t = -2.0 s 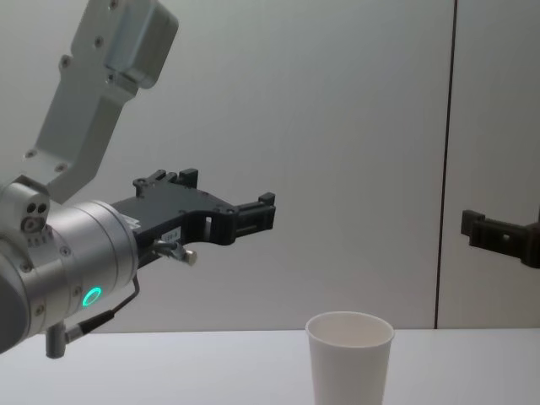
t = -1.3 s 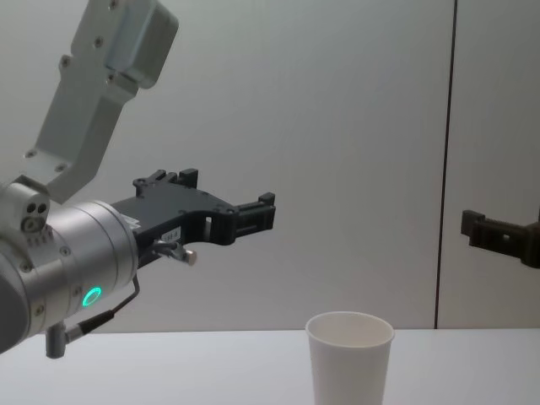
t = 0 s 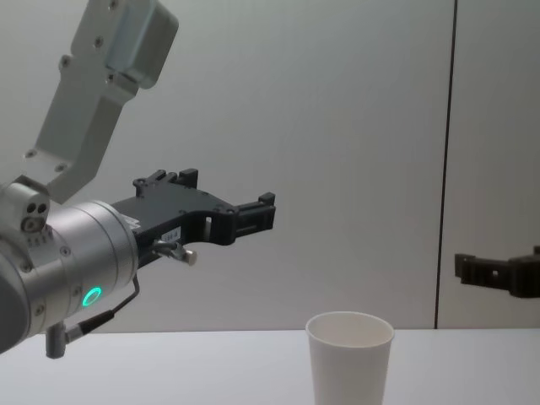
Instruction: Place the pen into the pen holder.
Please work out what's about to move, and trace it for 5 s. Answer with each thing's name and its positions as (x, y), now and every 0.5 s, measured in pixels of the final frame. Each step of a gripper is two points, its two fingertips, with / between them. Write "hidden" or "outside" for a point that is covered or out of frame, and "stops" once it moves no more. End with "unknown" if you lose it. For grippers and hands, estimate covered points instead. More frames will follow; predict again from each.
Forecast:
right gripper: (460, 265)/(538, 256) (479, 294)/(538, 289) (500, 335)/(538, 332) (510, 372)/(538, 370) (516, 391)/(538, 390) (520, 401)/(538, 402) outside outside outside outside outside

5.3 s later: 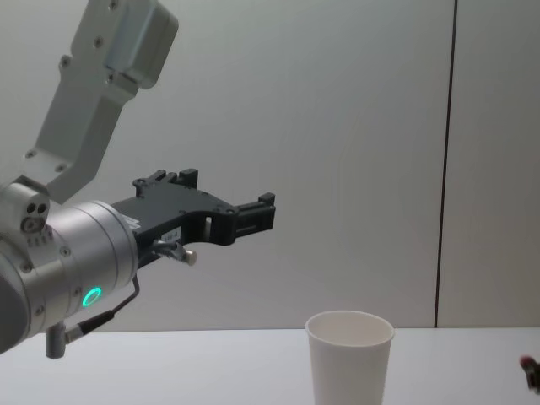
black marker with red ends: (537, 380) (504, 331) (471, 283) (426, 241) (386, 220) (368, 225) (357, 238) (351, 253) (348, 266) (350, 274) (351, 276)
right gripper: (532, 381)/(538, 374) (489, 314)/(502, 308) (446, 247)/(463, 242) (401, 198)/(420, 192) (365, 176)/(384, 171) (348, 183)/(367, 177) (338, 197)/(357, 190) (333, 212)/(351, 205) (331, 225)/(348, 217) (333, 233)/(351, 225) (334, 235)/(353, 228)

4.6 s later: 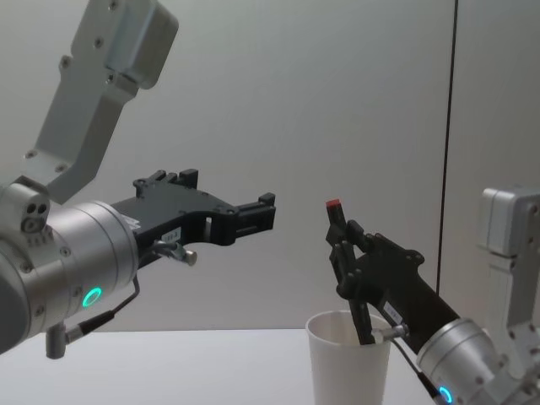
black marker with red ends: (351, 276) (351, 277) (340, 335) (341, 350) stops
right gripper: (333, 235)/(352, 227) (334, 235)/(353, 228) (326, 237)/(366, 228) (320, 241)/(380, 228) (328, 237)/(390, 227) (354, 226)/(416, 222) (389, 226)/(453, 221) (424, 244)/(489, 235) (458, 266)/(522, 252) (483, 278)/(538, 263) (494, 282)/(538, 266)

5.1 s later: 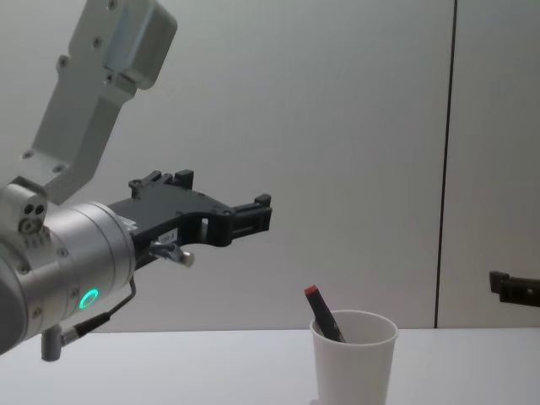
left gripper: (187, 178)/(265, 202) (164, 204)/(244, 224) (144, 270)/(226, 282) (112, 348)/(197, 359) (78, 396)/(164, 403) outside outside outside outside outside outside

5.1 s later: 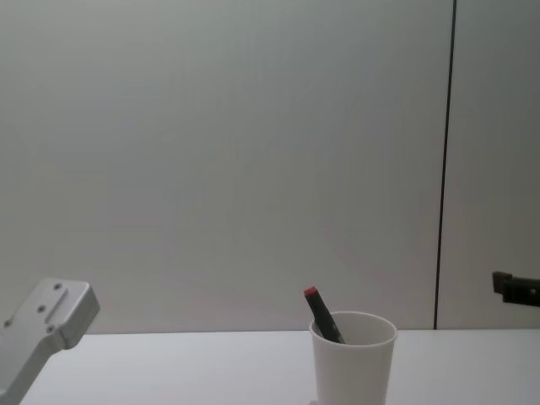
black and silver pen: hidden (131, 402) (150, 359) (201, 304) (252, 280) (303, 267) (342, 279) (354, 293) (363, 293) (384, 289) (401, 286)
left gripper: outside outside (121, 384)/(136, 391) (168, 331)/(184, 338) (216, 307)/(231, 316) (264, 294)/(279, 305) (300, 303)/(315, 316) (313, 312)/(327, 326) (321, 312)/(336, 325) (341, 308)/(355, 321) (356, 306)/(371, 319)

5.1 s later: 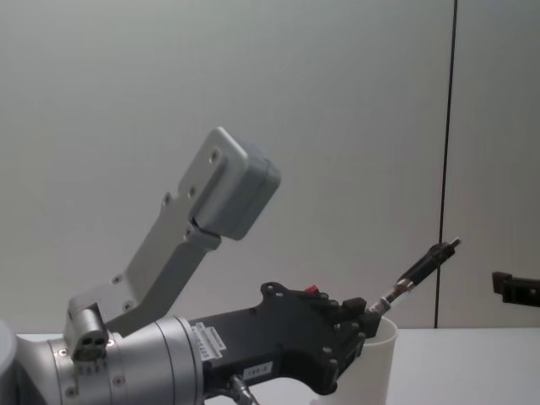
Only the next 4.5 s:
right gripper: (498, 283)/(538, 267) (501, 278)/(538, 267) (511, 279)/(538, 280) (518, 292)/(538, 306) (519, 299)/(538, 328) (510, 291)/(538, 330) (493, 278)/(533, 323) (474, 270)/(517, 319) (454, 261)/(501, 314) (442, 256)/(491, 311)

